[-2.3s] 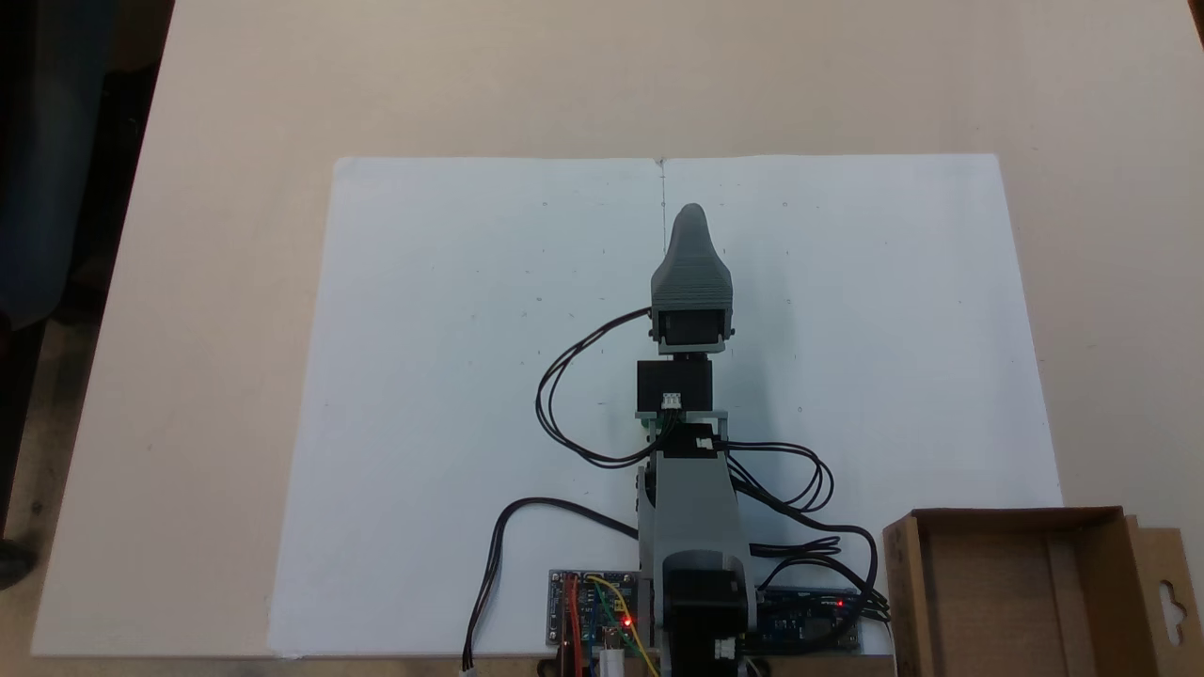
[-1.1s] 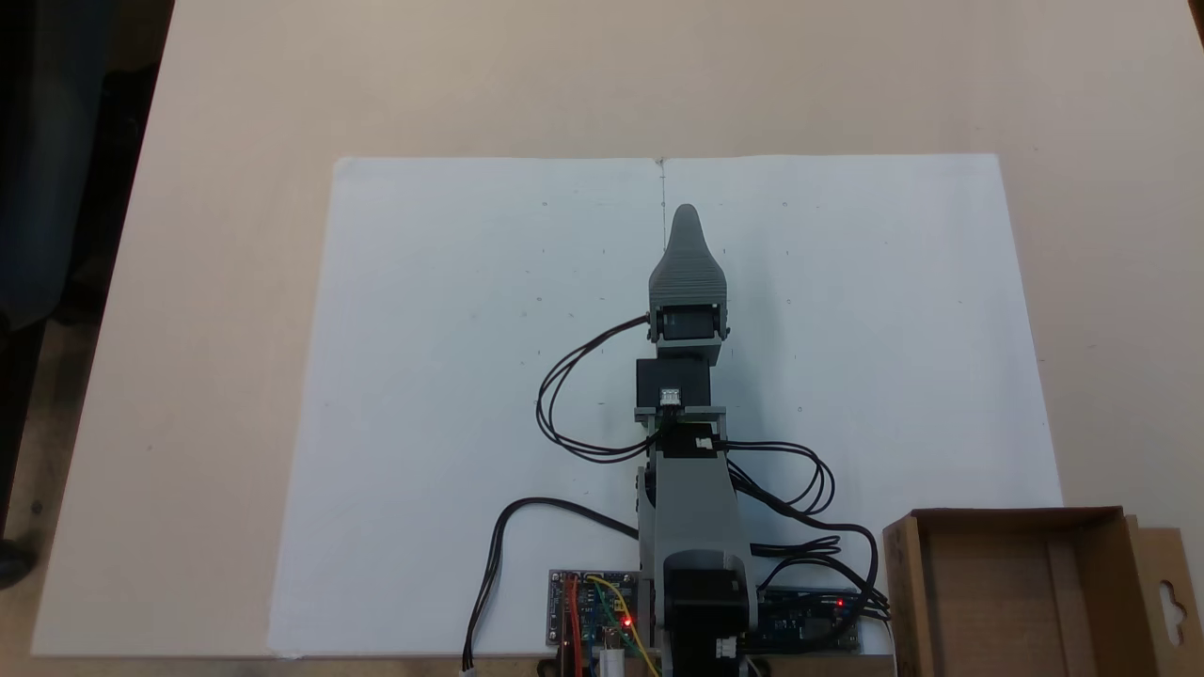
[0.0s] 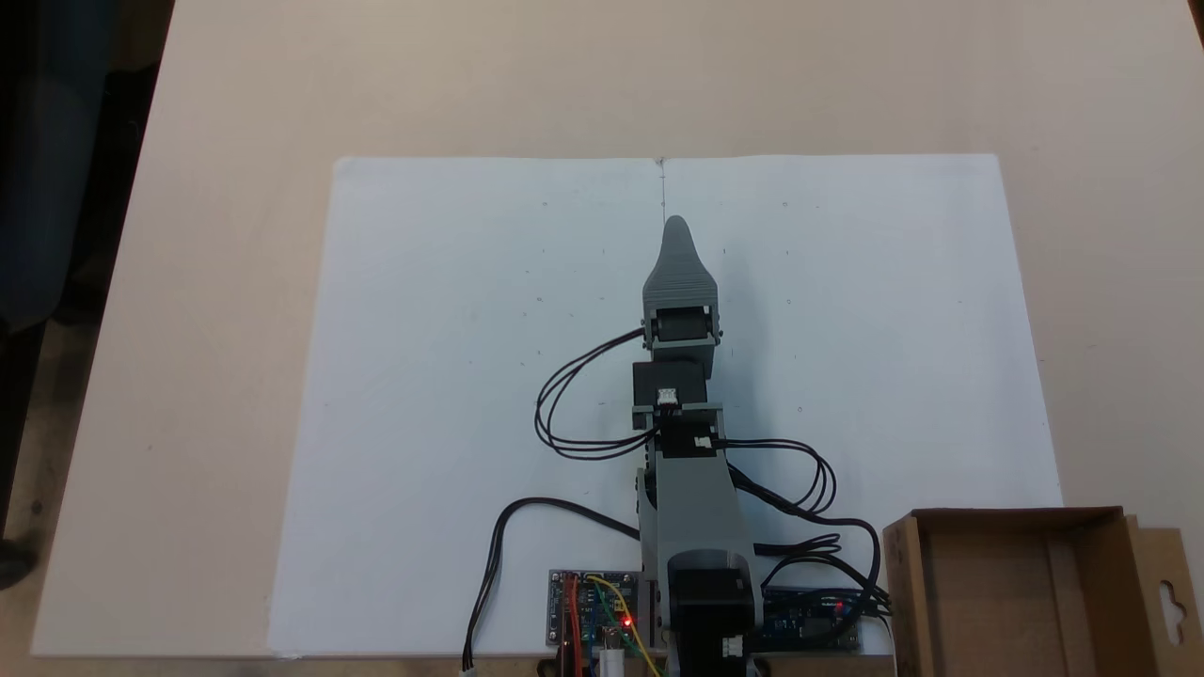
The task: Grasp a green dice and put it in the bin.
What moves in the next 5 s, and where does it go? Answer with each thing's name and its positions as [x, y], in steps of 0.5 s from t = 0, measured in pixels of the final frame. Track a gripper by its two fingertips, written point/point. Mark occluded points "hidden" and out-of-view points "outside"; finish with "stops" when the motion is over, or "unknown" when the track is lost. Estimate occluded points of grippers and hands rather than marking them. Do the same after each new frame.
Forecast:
robot gripper: [675, 216]/[677, 226] [688, 202]/[688, 213] [698, 217]/[696, 230] [694, 342]/[693, 355] [682, 398]/[684, 411] [670, 410]/[674, 429] [663, 386]/[670, 433] [659, 354]/[669, 434] [655, 344]/[668, 433] [655, 350]/[666, 431] [660, 380]/[666, 427]

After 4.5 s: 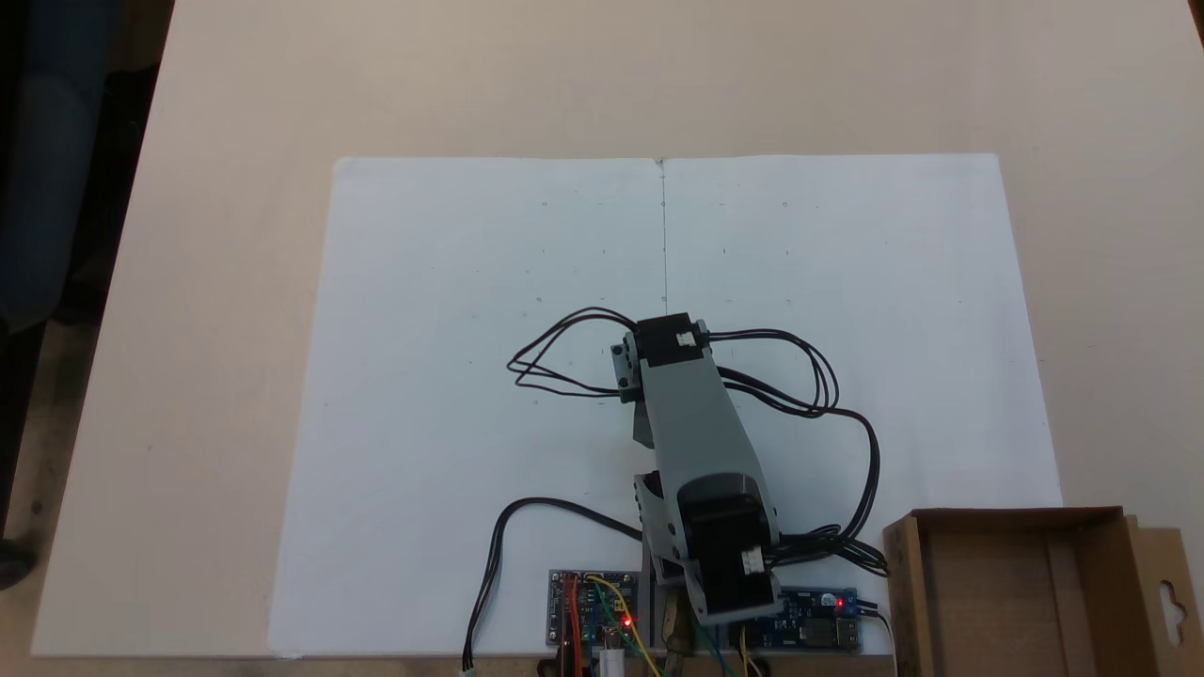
green dice: hidden hidden hidden hidden hidden hidden [1035, 504] hidden hidden hidden [999, 557]
robot gripper: [655, 350]/[666, 431] [660, 380]/[666, 427] [661, 381]/[667, 428] [666, 384]/[672, 431] [769, 308]/[751, 352] [1018, 342]/[971, 361] [1061, 502]/[1010, 502] [1044, 566]/[993, 557] [1095, 572]/[982, 555] [1049, 274]/[996, 281] [902, 83]/[891, 102]

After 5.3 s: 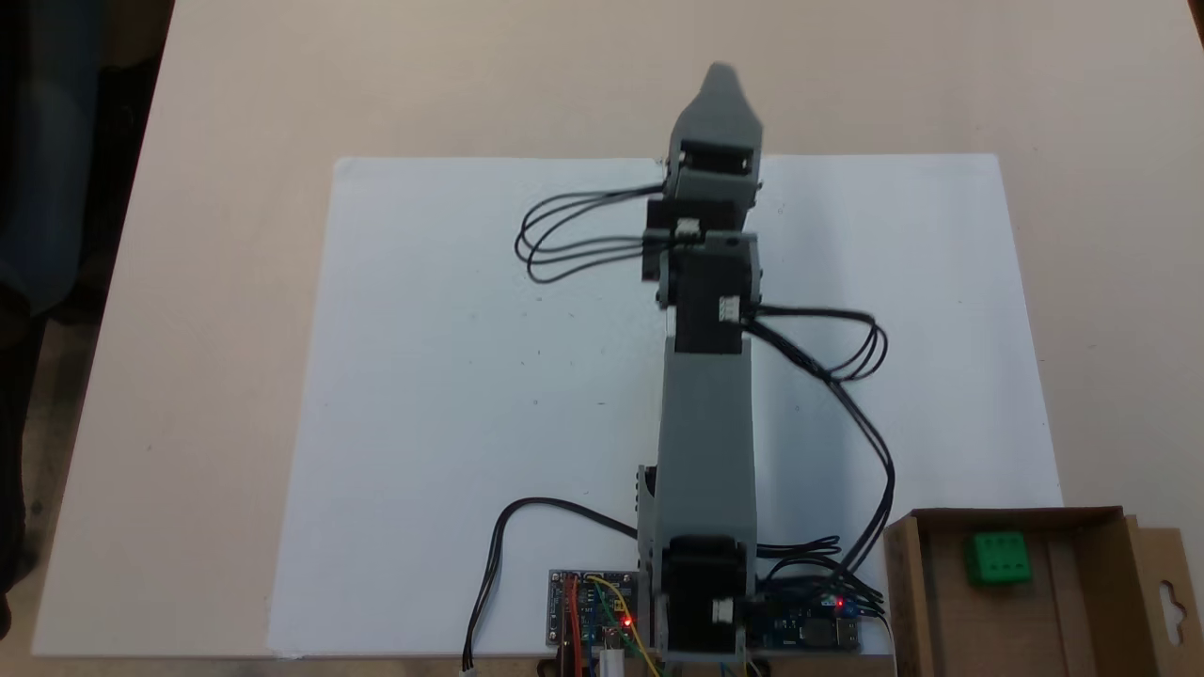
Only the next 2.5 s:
robot gripper: [722, 64]/[720, 79] [696, 199]/[696, 213] [688, 246]/[688, 257] [689, 240]/[689, 252] [697, 221]/[696, 232] [704, 205]/[702, 216]

